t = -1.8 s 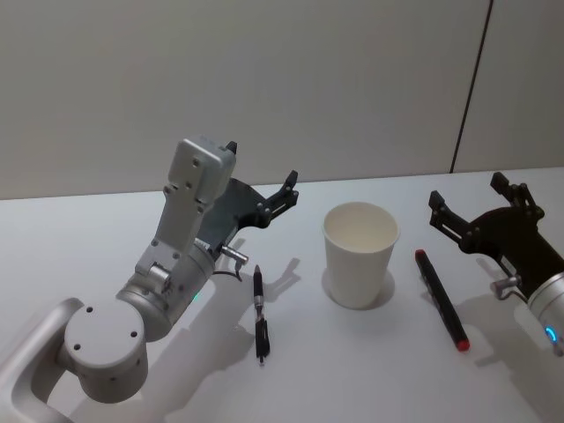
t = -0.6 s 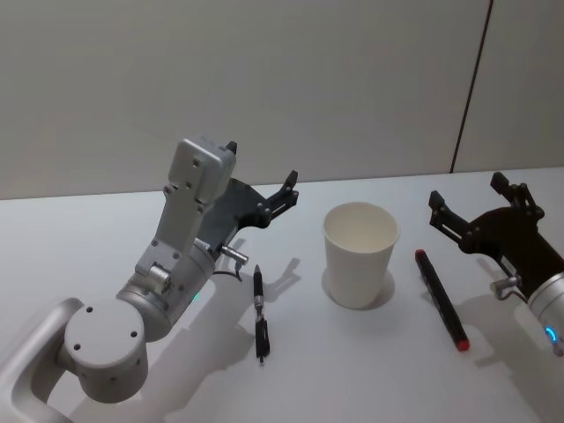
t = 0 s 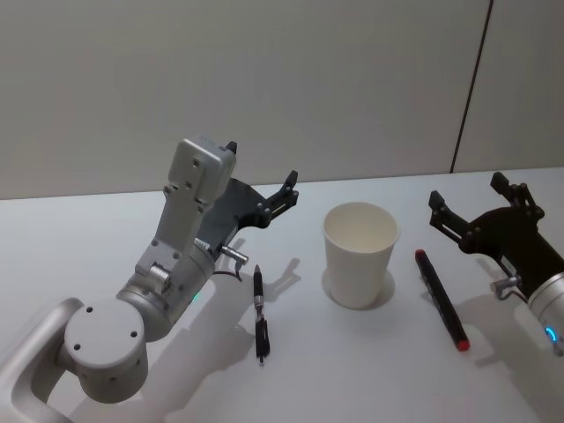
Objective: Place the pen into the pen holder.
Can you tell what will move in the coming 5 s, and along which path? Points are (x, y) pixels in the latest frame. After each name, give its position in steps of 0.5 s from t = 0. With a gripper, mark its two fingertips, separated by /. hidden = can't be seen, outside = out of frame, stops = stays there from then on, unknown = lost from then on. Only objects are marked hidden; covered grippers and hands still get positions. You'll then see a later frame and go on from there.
robot's right gripper: (433, 196)/(493, 177) (433, 196)/(493, 177) (433, 195)/(493, 176) (427, 196)/(485, 178) (418, 217)/(472, 197) (413, 235)/(466, 215) (399, 247)/(451, 229) (398, 258)/(450, 241) (396, 263)/(447, 248) (393, 263)/(444, 249) (395, 262)/(438, 250)

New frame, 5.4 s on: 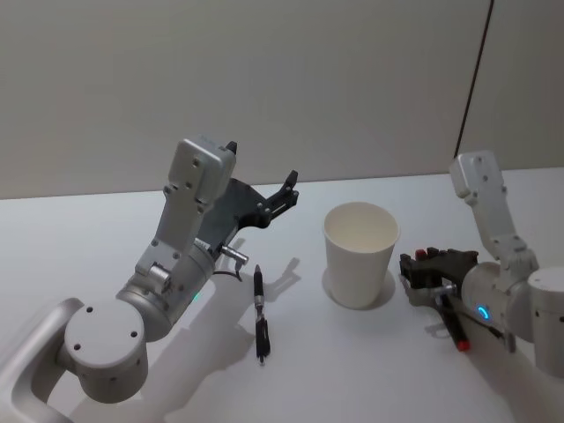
black marker with red ends: (441, 300) (445, 299) (444, 295) (438, 262) (432, 213) (426, 170) (407, 139) (378, 125) (357, 135) (336, 145) (342, 159)
robot's right gripper: (404, 259)/(428, 252) (413, 258)/(422, 255) (412, 256)/(422, 254) (406, 222)/(415, 219) (401, 168)/(411, 165) (399, 113)/(410, 109) (381, 85)/(392, 81) (326, 54)/(338, 47) (284, 65)/(295, 58) (287, 88)/(298, 81) (304, 104)/(315, 97)

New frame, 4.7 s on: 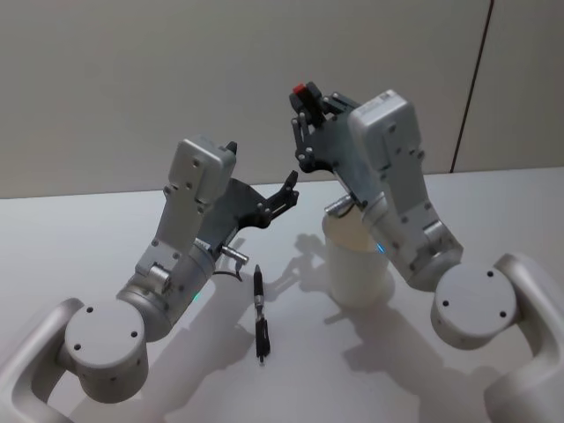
black marker with red ends: (335, 151) (344, 165) (341, 181) (342, 195) (352, 226) (357, 234) (366, 234) stops
robot's left gripper: (234, 149)/(290, 177) (234, 148)/(290, 177) (234, 148)/(290, 177) (234, 148)/(290, 177) (234, 148)/(290, 177) (234, 149)/(290, 178) (234, 148)/(290, 177) (234, 149)/(290, 177) (234, 148)/(290, 177) (229, 168)/(285, 196) (223, 224)/(280, 248)
robot's right gripper: (295, 95)/(306, 88) (307, 108)/(317, 102) (301, 126)/(312, 120) (303, 142)/(314, 136) (294, 150)/(323, 134) (282, 158)/(337, 126) (324, 115)/(389, 79) (424, 100)/(495, 70) (457, 158)/(521, 130) (465, 228)/(521, 200) (473, 304)/(521, 276)

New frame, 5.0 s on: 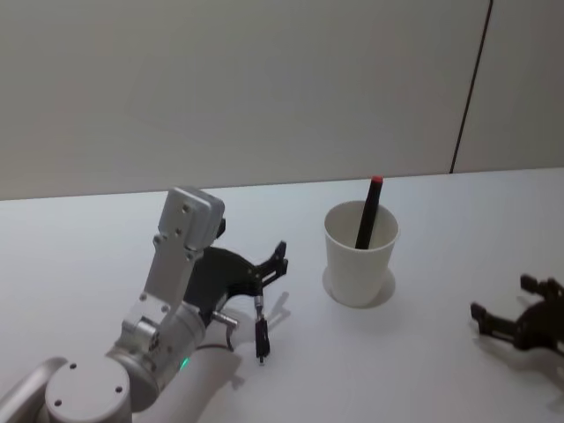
robot's left gripper: (223, 224)/(280, 248) (228, 242)/(285, 263) (230, 241)/(287, 262) (233, 251)/(289, 272) (233, 257)/(289, 279) (233, 260)/(289, 283) (232, 271)/(287, 293) (231, 278)/(287, 298) (234, 287)/(288, 310) stops
robot's right gripper: (473, 304)/(521, 276) (480, 343)/(525, 314) (483, 351)/(527, 322) (488, 324)/(535, 295) (491, 255)/(546, 224) (499, 172)/outside (504, 120)/outside (505, 112)/outside (508, 117)/outside stops

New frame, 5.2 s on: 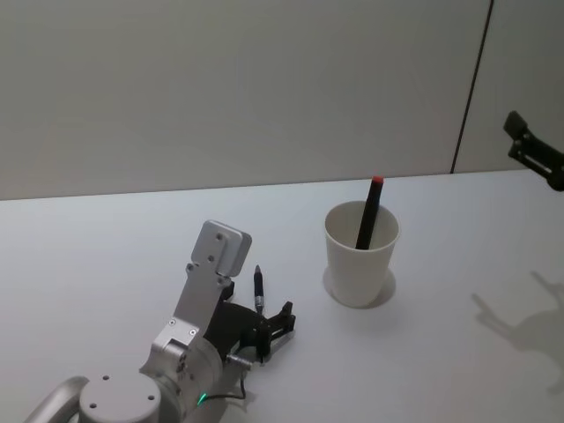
black and silver ballpoint pen: (260, 315) (260, 315) (260, 315) (255, 314) (250, 313) (248, 313) (248, 313) (249, 313) (250, 313) (250, 312) (243, 292)
robot's left gripper: (232, 289)/(286, 310) (227, 291)/(282, 311) (228, 292)/(279, 310) (239, 296)/(266, 306) (247, 301)/(255, 304) (247, 301)/(255, 304) (247, 301)/(255, 304) (248, 301)/(256, 304) (250, 302)/(257, 305) (249, 302)/(257, 305) (241, 283)/(249, 285)

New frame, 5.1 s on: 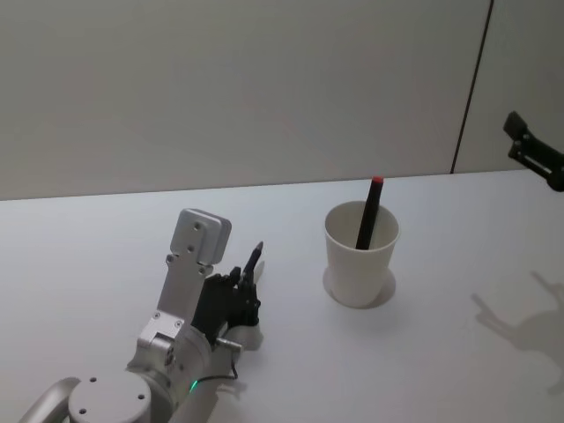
black and silver ballpoint pen: (241, 287) (228, 251) (220, 202) (219, 168) (252, 187) (263, 184) (272, 173) (283, 163) (290, 160) (298, 159) (300, 157)
robot's left gripper: (239, 277)/(247, 280) (226, 242)/(234, 244) (210, 179)/(219, 180) (212, 153)/(220, 154) (250, 176)/(259, 180) (264, 182)/(272, 186) (268, 159)/(277, 163) (281, 152)/(290, 156) (285, 151)/(295, 155) (295, 148)/(304, 153) (296, 147)/(306, 152)
robot's right gripper: (511, 118)/outside (511, 118)/outside (511, 118)/outside (502, 116)/outside (462, 101)/(519, 81) (416, 82)/(459, 77) (417, 93)/(458, 94) (411, 98)/(443, 111) (397, 102)/(422, 124) (378, 115)/(405, 135) (338, 113)/(365, 133)

